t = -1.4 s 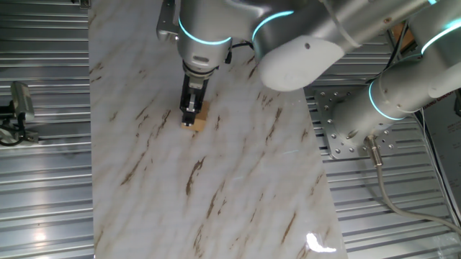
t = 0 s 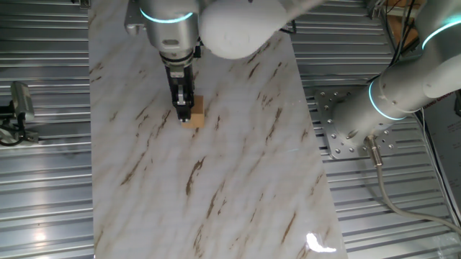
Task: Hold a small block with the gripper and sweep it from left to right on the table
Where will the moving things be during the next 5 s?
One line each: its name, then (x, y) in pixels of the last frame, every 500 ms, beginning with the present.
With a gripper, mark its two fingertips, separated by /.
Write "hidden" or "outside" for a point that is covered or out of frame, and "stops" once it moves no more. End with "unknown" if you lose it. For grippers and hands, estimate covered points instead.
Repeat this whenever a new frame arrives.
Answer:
gripper: (186, 120)/(187, 103) (186, 123)/(187, 105) (187, 124)/(189, 105) (187, 122)/(190, 104) (187, 122)/(189, 105) (187, 125)/(189, 106) (188, 123)/(189, 105) (187, 124)/(189, 105) (184, 130)/(185, 108) stops

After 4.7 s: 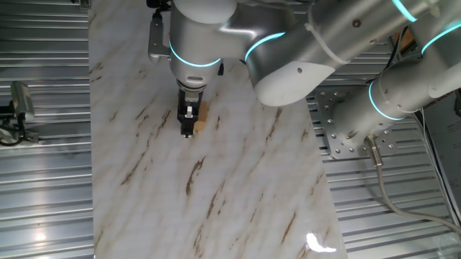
gripper: (185, 132)/(187, 100) (186, 129)/(187, 96) (187, 128)/(188, 95) (188, 128)/(189, 94) (188, 125)/(189, 97) (192, 123)/(191, 94) (193, 124)/(190, 90) (196, 121)/(192, 93) (199, 120)/(193, 92) stops

